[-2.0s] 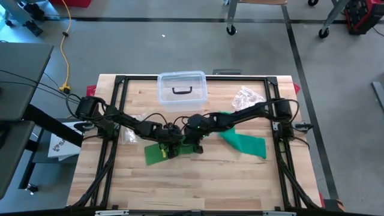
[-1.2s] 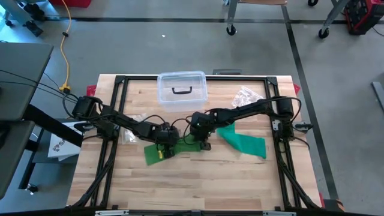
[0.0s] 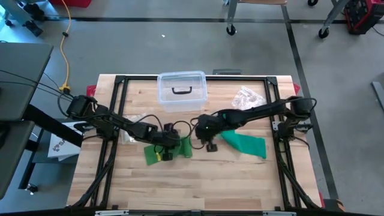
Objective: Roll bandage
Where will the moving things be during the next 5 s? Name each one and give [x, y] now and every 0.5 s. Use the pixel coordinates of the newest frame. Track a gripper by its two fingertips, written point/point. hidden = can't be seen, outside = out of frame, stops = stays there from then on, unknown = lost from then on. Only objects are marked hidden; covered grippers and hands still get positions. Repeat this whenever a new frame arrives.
green bandage: [168, 151] [169, 152] [169, 152] [169, 153] [170, 153] [173, 152] [181, 147] [184, 146] [184, 145] [185, 144] [186, 142]
robot's left gripper: [179, 144]/[179, 145] [174, 143]/[174, 144] [171, 142]/[171, 143] [173, 143]/[173, 144] [176, 164]/[176, 164] [184, 163]/[184, 163] [185, 154]/[185, 154] [178, 155]/[178, 155] [186, 156]/[186, 156] [183, 160]/[183, 160] [186, 149]/[187, 153]
robot's right gripper: [198, 139]/[198, 139] [180, 142]/[179, 137] [188, 144]/[187, 138] [200, 150]/[198, 146] [195, 148]/[193, 143] [195, 155]/[192, 150] [204, 160]/[202, 154] [206, 163]/[206, 156] [204, 163]/[203, 156] [205, 153]/[206, 146] [207, 160]/[207, 153]

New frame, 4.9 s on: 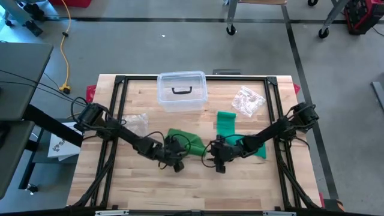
green bandage: [186, 143] [186, 141] [187, 141] [187, 141] [188, 141] [188, 141] [190, 141] [192, 148] [194, 150] [194, 149] [189, 151]
robot's left gripper: [186, 150]/[187, 154] [186, 150]/[188, 155] [187, 145]/[190, 149] [188, 147]/[190, 151] [188, 148]/[191, 151] [192, 149]/[194, 152] [197, 149]/[197, 149] [189, 150]/[189, 150] [183, 152]/[183, 153] [183, 151]/[183, 152] [178, 154]/[178, 154]
robot's right gripper: [207, 159]/[207, 152] [206, 159]/[206, 153] [207, 159]/[207, 153] [207, 160]/[207, 153] [206, 159]/[207, 153] [207, 161]/[207, 154] [215, 164]/[215, 157] [232, 169]/[231, 160] [210, 163]/[210, 154] [199, 155]/[199, 149] [198, 148]/[198, 148]

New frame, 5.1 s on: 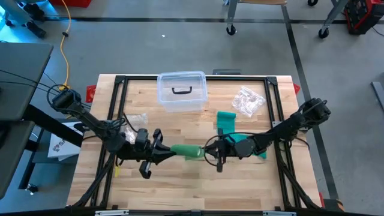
green bandage: [188, 151] [189, 145] [188, 144] [186, 142] [198, 147] [207, 148] [212, 155] [214, 159] [213, 166] [214, 159] [215, 144]
robot's left gripper: [176, 152]/[176, 152] [169, 129]/[169, 130] [157, 110]/[158, 111] [167, 136]/[167, 136] [181, 172]/[181, 172] [190, 174]/[190, 174] [199, 171]/[199, 171] [207, 166]/[208, 166] [214, 152]/[214, 152] [211, 151]/[211, 152] [205, 167]/[205, 168]
robot's right gripper: [200, 149]/[200, 149] [207, 174]/[207, 174] [208, 181]/[208, 181] [201, 150]/[201, 150] [207, 120]/[207, 120] [220, 120]/[220, 120] [216, 136]/[216, 136] [220, 145]/[220, 145] [215, 181]/[215, 181] [209, 156]/[209, 156] [220, 112]/[220, 112]

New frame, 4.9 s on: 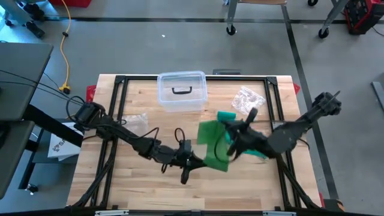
green bandage: [215, 145] [215, 143] [213, 142] [215, 150] [216, 165] [219, 166] [209, 161] [204, 166] [203, 160] [204, 163] [203, 167]
robot's left gripper: [206, 165]/[206, 166] [204, 175]/[204, 176] [206, 174]/[206, 174] [210, 164]/[210, 164] [212, 160]/[212, 160] [208, 143]/[208, 143] [196, 142]/[196, 142] [193, 150]/[193, 150] [196, 158]/[196, 158] [195, 162]/[195, 162] [196, 162]/[196, 163]
robot's right gripper: [219, 119]/[219, 119] [216, 99]/[216, 99] [208, 101]/[208, 101] [212, 137]/[212, 137] [228, 174]/[228, 174] [224, 194]/[224, 194] [215, 187]/[215, 187] [217, 187]/[215, 180] [224, 187]/[222, 177] [223, 170]/[223, 159] [212, 175]/[211, 165]

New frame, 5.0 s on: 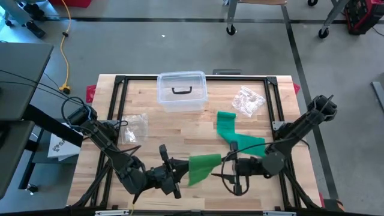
green bandage: [203, 167] [207, 165] [211, 167] [212, 169] [208, 163] [209, 163] [211, 163] [213, 166] [215, 160] [213, 168] [208, 162]
robot's left gripper: [196, 162]/[196, 163] [197, 159]/[197, 159] [194, 160]/[194, 160] [197, 157]/[197, 158] [196, 155]/[197, 155] [200, 164]/[200, 164] [194, 174]/[194, 174] [201, 168]/[201, 168] [201, 155]/[201, 155] [198, 149]/[198, 149] [197, 156]/[197, 156]
robot's right gripper: [212, 175]/[211, 165] [217, 178]/[217, 177] [225, 172]/[225, 172] [219, 174]/[219, 174] [219, 171]/[219, 171] [218, 165]/[218, 165] [223, 144]/[223, 144] [221, 157]/[221, 157] [229, 174]/[229, 174] [224, 182]/[224, 182] [212, 178]/[212, 177]

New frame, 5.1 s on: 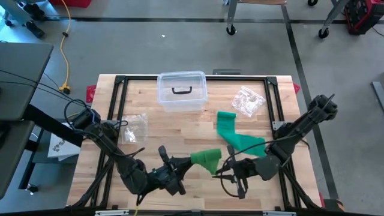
green bandage: [208, 160] [207, 168] [209, 169] [209, 170] [210, 170] [211, 172] [211, 174] [211, 174] [211, 175] [212, 177] [212, 178]
robot's left gripper: [196, 158]/[196, 158] [196, 164]/[196, 164] [198, 163]/[198, 163] [200, 163]/[200, 164] [201, 166]/[201, 166] [200, 170]/[200, 170] [200, 170]/[200, 170] [199, 164]/[199, 164] [200, 171]/[200, 171] [200, 165]/[200, 166] [200, 167]/[200, 168]
robot's right gripper: [213, 178]/[213, 176] [225, 176]/[223, 166] [217, 185]/[215, 178] [226, 192]/[226, 192] [215, 189]/[215, 189] [222, 184]/[220, 173] [220, 180]/[219, 175] [221, 183]/[221, 182] [225, 174]/[225, 174] [228, 190]/[228, 190] [222, 188]/[222, 188]

